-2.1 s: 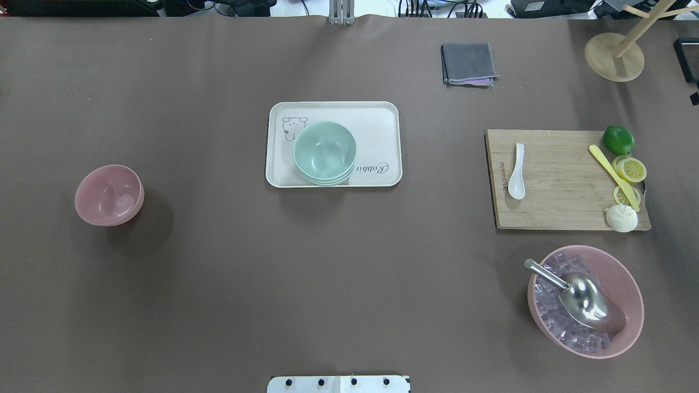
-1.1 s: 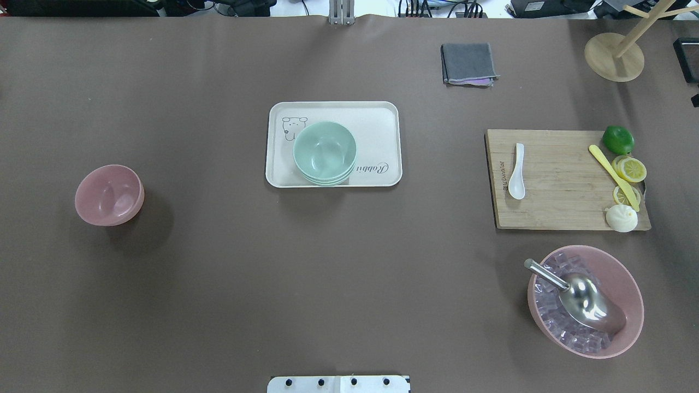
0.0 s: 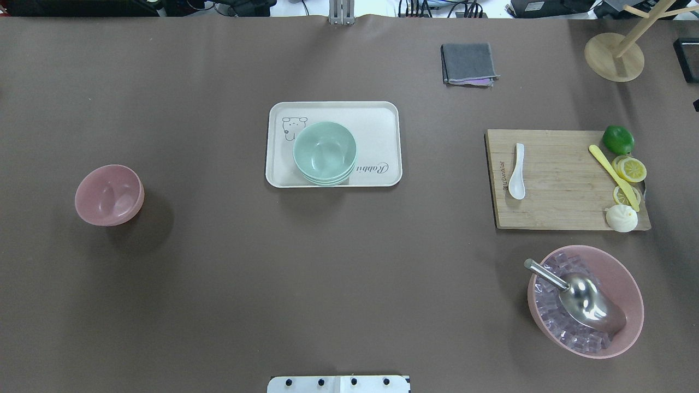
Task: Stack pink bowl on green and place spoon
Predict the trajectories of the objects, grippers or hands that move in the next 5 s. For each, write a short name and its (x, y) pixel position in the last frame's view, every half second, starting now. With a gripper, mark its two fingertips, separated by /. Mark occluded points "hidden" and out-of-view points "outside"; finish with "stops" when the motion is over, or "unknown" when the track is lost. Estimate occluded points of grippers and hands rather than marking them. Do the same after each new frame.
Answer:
small pink bowl: (109, 195) (109, 195) (109, 195) (109, 195) (109, 195) (112, 196) (122, 198) (168, 170) (247, 132) (301, 121) (314, 126)
robot's left gripper: outside outside outside outside/(31, 130) (61, 157)/(99, 160) (66, 183)/(97, 187) (87, 194)/(95, 195) (137, 172)/(139, 172) (218, 128)/(220, 128) (270, 125)/(272, 124) (285, 127)/(287, 127)
robot's right gripper: outside (697, 108)/outside (677, 110)/outside (637, 114)/(680, 114) (602, 125)/(644, 125) (582, 131)/(623, 131) (580, 130)/(620, 130) (564, 134)/(604, 134) (527, 156)/(566, 159) (510, 168)/(549, 172) (500, 162)/(535, 166)

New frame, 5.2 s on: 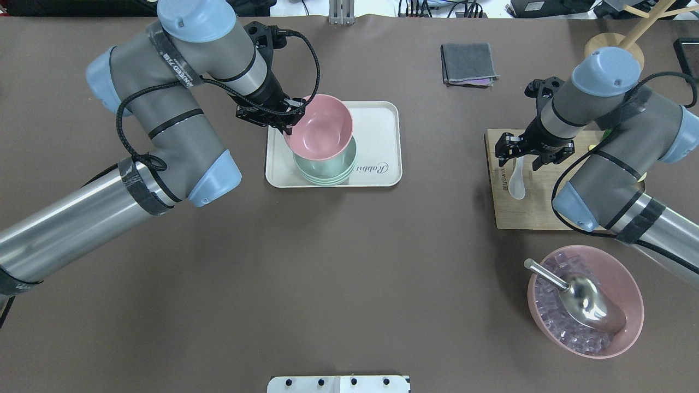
small pink bowl: (319, 128) (323, 141) stops
white soup spoon: (517, 174) (515, 175) (505, 158) (456, 140) (379, 130) (332, 130) (337, 144) stops
robot's left gripper: (287, 131)/(289, 131) (296, 138)/(299, 138) (267, 125)/(298, 125) (165, 109)/(200, 108) (76, 120)/(108, 123) (66, 123)/(98, 127) (66, 125)/(99, 128) (47, 122)/(80, 127) outside/(13, 116) outside outside
robot's right gripper: (501, 162)/(534, 166) (506, 164)/(524, 167) (507, 149)/(510, 150) (466, 115)/(469, 116) (369, 110)/(372, 111) (335, 116)/(338, 118) (370, 107)/(398, 122) (487, 73)/(523, 91) (611, 62)/(648, 74) outside outside

